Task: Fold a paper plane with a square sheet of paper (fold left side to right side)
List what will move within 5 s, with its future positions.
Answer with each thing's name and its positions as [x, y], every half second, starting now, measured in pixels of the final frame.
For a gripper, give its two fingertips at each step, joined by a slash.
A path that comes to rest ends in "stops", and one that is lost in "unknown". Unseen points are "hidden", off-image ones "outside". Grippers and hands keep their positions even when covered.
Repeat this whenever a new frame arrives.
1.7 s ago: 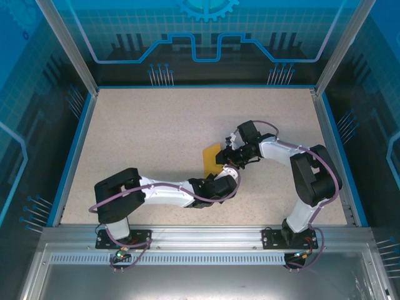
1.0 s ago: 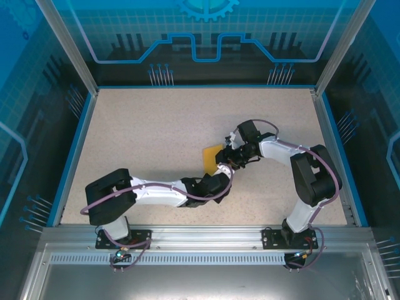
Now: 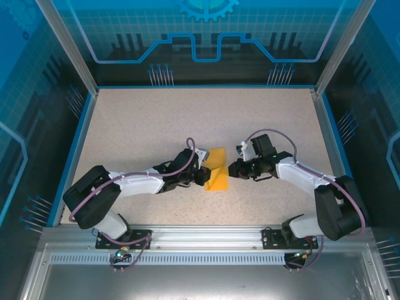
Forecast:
robot's right gripper: [227, 174]/[229, 174] [226, 186]/[227, 186] [226, 187]/[228, 188] [227, 188]/[228, 188] [227, 188]/[228, 188] [227, 188]/[228, 188] [220, 174]/[221, 174] [214, 173]/[215, 173] [215, 174]/[216, 174] stops

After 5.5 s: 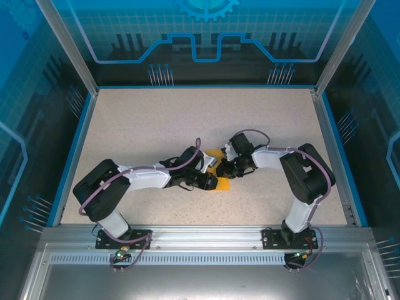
robot's left gripper: [216, 185]/[217, 185] [213, 189]/[214, 190] [210, 191]/[211, 191] [210, 186]/[211, 186] stops
robot's right gripper: [217, 176]/[218, 176] [217, 176]/[218, 176] [217, 177]/[218, 177] [217, 177]/[218, 177] [217, 177]/[218, 177] [215, 174]/[216, 174] [213, 182]/[213, 182] [214, 181]/[215, 181] [219, 177]/[220, 177] [227, 172]/[228, 172] [233, 168]/[234, 168]

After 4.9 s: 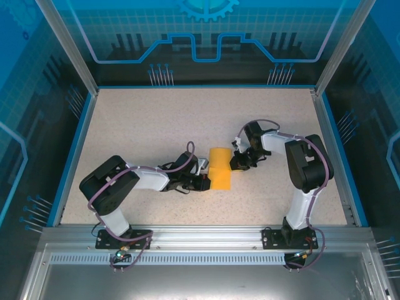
orange paper sheet: [219, 169] [219, 169] [219, 169] [219, 169] [219, 169] [219, 169] [219, 168] [219, 168] [219, 167] [219, 167] [220, 154]
robot's left gripper: [209, 186]/[210, 186] [209, 186]/[210, 186] [210, 184]/[211, 184] [215, 182]/[215, 182] [209, 187]/[209, 188] [200, 185]/[203, 186] [204, 171]/[211, 171] [209, 169]/[211, 169] [209, 167]/[209, 167] [207, 168]/[207, 168] [197, 164]/[206, 164]
robot's right gripper: [231, 170]/[232, 170] [223, 170]/[224, 170] [223, 174]/[224, 174] [223, 174]/[224, 174] [223, 174]/[224, 174] [222, 168]/[226, 169] [231, 168]/[239, 169] [231, 171]/[239, 173] [228, 171]/[236, 174] [220, 167]/[227, 170] [220, 163]/[220, 163]

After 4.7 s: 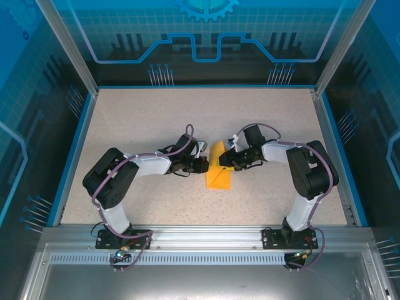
orange paper sheet: [219, 166] [220, 146] [213, 135] [212, 136] [205, 146] [199, 161] [204, 168] [207, 169] stops
robot's left gripper: [207, 168]/[207, 168] [190, 152]/[203, 151] [200, 141]/[205, 140] [207, 143]/[208, 143] [205, 154]/[205, 154] [197, 165]/[197, 165] [207, 176]/[207, 176] [209, 176]/[218, 179] [197, 165]/[210, 163] [195, 174]/[206, 171] [200, 175]/[202, 174]
robot's right gripper: [217, 165]/[222, 167] [224, 150]/[224, 150] [218, 139]/[218, 138] [218, 137]/[218, 137] [244, 139]/[257, 138] [274, 148]/[298, 151] [276, 150]/[301, 153] [264, 157]/[285, 159] [231, 168]/[246, 167] [217, 165]/[231, 163] [220, 178]/[233, 168]

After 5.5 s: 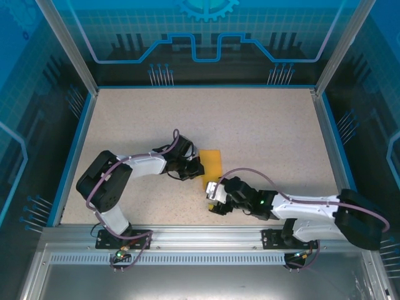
robot's left gripper: [203, 174]/[203, 174] [205, 175]/[205, 175] [205, 175]/[205, 175] [195, 173]/[201, 171] [210, 161]/[211, 161] [213, 165]/[213, 165] stops
robot's right gripper: [210, 203]/[216, 184] [201, 192]/[206, 179] [207, 184]/[207, 184] [212, 189]/[212, 189] [208, 189]/[208, 189] [212, 181]/[212, 181] [215, 178]/[215, 178] [217, 176]/[217, 176] stops

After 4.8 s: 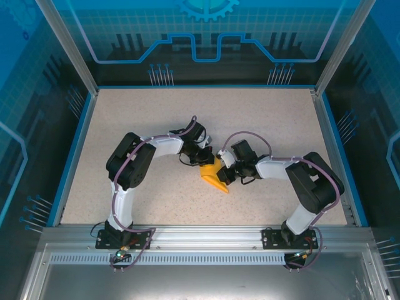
robot's left gripper: [213, 165]/[213, 165] [213, 165]/[213, 165] [213, 165]/[213, 165] [208, 160]/[212, 159] [208, 171]/[209, 171] [212, 176]/[212, 176] [209, 181]/[209, 181] stops
robot's right gripper: [218, 176]/[218, 176] [218, 176]/[218, 176] [219, 177]/[219, 177] [219, 177]/[219, 177] [218, 177]/[218, 177] [218, 177]/[218, 177] [218, 177]/[218, 177] [218, 170]/[222, 167] [218, 185]/[220, 185] [220, 191]/[222, 191] [222, 194]/[224, 194]

